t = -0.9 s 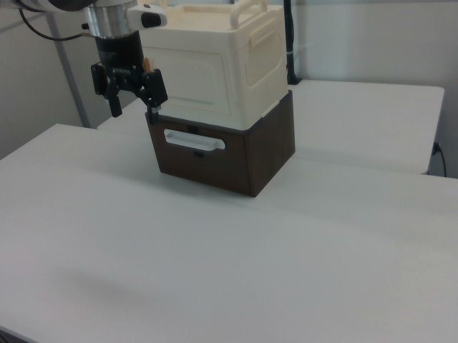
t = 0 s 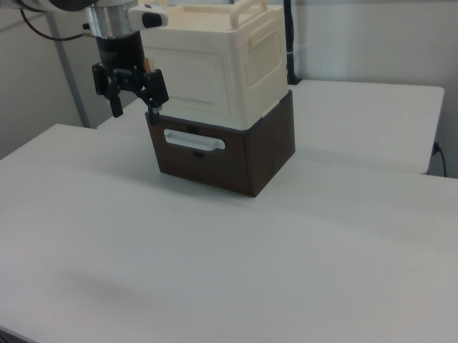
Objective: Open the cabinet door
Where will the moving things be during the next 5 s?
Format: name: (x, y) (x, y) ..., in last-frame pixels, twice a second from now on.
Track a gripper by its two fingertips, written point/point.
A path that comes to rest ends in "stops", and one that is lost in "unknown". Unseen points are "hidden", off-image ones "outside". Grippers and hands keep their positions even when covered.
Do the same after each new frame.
gripper: (155, 123)/(121, 117) (155, 124)/(122, 117) (155, 124)/(122, 117) (154, 123)/(120, 116) (147, 125)/(112, 118) (141, 132)/(112, 123) (161, 88)/(132, 83) (158, 70)/(131, 68) (153, 68)/(133, 67) (155, 67)/(141, 67) (149, 67)/(145, 67)

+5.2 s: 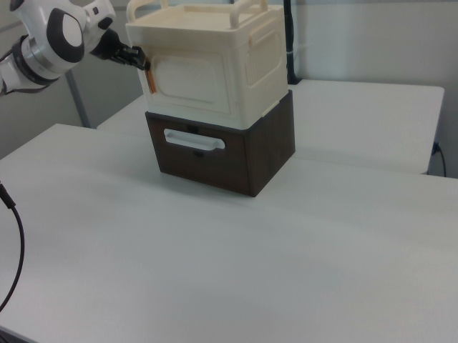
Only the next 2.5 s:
cream cabinet door with orange handle: (185, 79) (183, 80) (177, 87) (177, 92) (176, 98) (175, 98)
gripper: (149, 67)/(145, 67) (145, 70)/(142, 70) (128, 84)/(124, 84) (139, 103)/(122, 103) (158, 122)/(125, 119) (155, 126)/(124, 122)

